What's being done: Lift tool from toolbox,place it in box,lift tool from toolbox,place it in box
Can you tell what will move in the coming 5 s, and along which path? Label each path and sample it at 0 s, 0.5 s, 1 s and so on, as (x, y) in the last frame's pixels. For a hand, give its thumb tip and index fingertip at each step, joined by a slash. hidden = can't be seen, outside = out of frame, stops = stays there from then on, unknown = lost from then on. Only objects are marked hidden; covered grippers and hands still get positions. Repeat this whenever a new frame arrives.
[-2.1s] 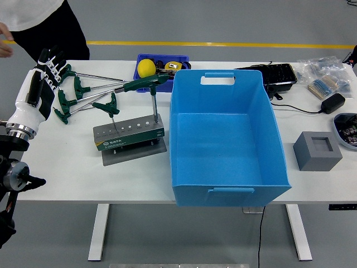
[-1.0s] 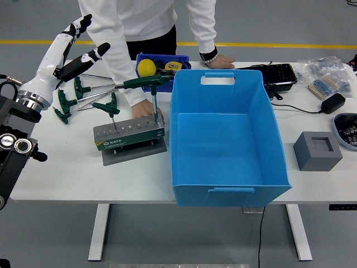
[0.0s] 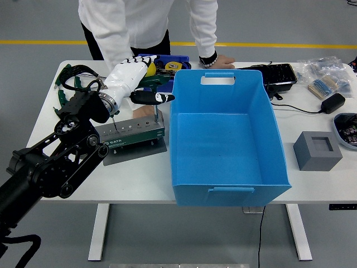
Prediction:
large green T-handle hex key: (148, 95) (148, 95) (146, 94) (144, 93) (144, 94) (149, 90) (154, 80) (168, 45) (199, 54) (220, 120) (230, 128)
white and black robot hand: (174, 98)/(158, 57) (174, 98)/(157, 67) (169, 99)/(149, 73) (166, 98)/(143, 75) (165, 94)/(142, 74) (167, 87)/(148, 67) (167, 78)/(156, 55) (178, 41)/(166, 14) (209, 45)/(198, 27) (232, 116)/(227, 92) (240, 125)/(236, 101)
human hand on the left: (159, 111)/(164, 123) (159, 111)/(164, 124) (160, 112)/(165, 125) (161, 112)/(165, 126) (161, 112)/(165, 127) (161, 112)/(165, 126) (161, 113)/(166, 124) (161, 113)/(166, 123) (160, 113)/(165, 124) (156, 112)/(159, 124) (134, 111)/(129, 123)

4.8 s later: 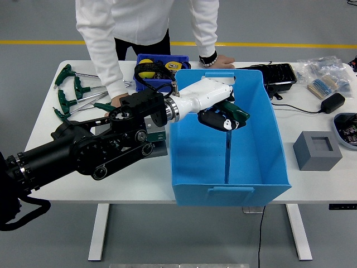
large green T-handle hex key: (226, 128) (235, 126) (229, 145) stops
white and black robot hand: (238, 125)/(233, 100) (244, 125)/(242, 102) (255, 127)/(257, 94) (208, 109)/(208, 77) (159, 117)/(149, 100) (142, 125)/(126, 113) (139, 132)/(122, 117) (134, 132)/(118, 116) (135, 134)/(117, 117) (133, 134)/(115, 118) (131, 130)/(117, 113)
human hand on the left: (134, 109)/(129, 122) (133, 114)/(128, 125) (135, 116)/(129, 126) (138, 119)/(129, 126) (138, 119)/(128, 126) (138, 120)/(128, 126) (138, 120)/(128, 126) (138, 120)/(128, 126) (138, 121)/(128, 126) (133, 121)/(125, 126) (129, 113)/(122, 121)

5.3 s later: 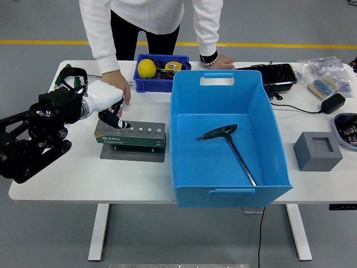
small green T-handle hex key: (114, 113) (122, 100) (134, 80) (163, 71) (208, 89) (229, 123) (215, 167) (208, 178) stops
grey and green SATA tool rack: (131, 141) (137, 141) stops
white and black robot hand: (130, 126)/(119, 108) (136, 108)/(128, 93) (151, 88)/(140, 70) (179, 80)/(166, 60) (228, 98)/(212, 79) (251, 132)/(238, 107) (239, 130)/(242, 93) (211, 69)/(198, 22) (105, 6)/(92, 0) (57, 45)/(74, 43) (52, 53)/(71, 54)
human hand on the left: (128, 104)/(120, 116) (100, 55)/(90, 62) outside outside outside outside outside outside outside outside outside
human hand on the right: (212, 69)/(234, 67) (211, 64)/(225, 65) (174, 44)/(179, 48) (88, 27)/(96, 30) (20, 30)/(28, 35) outside outside outside outside outside outside

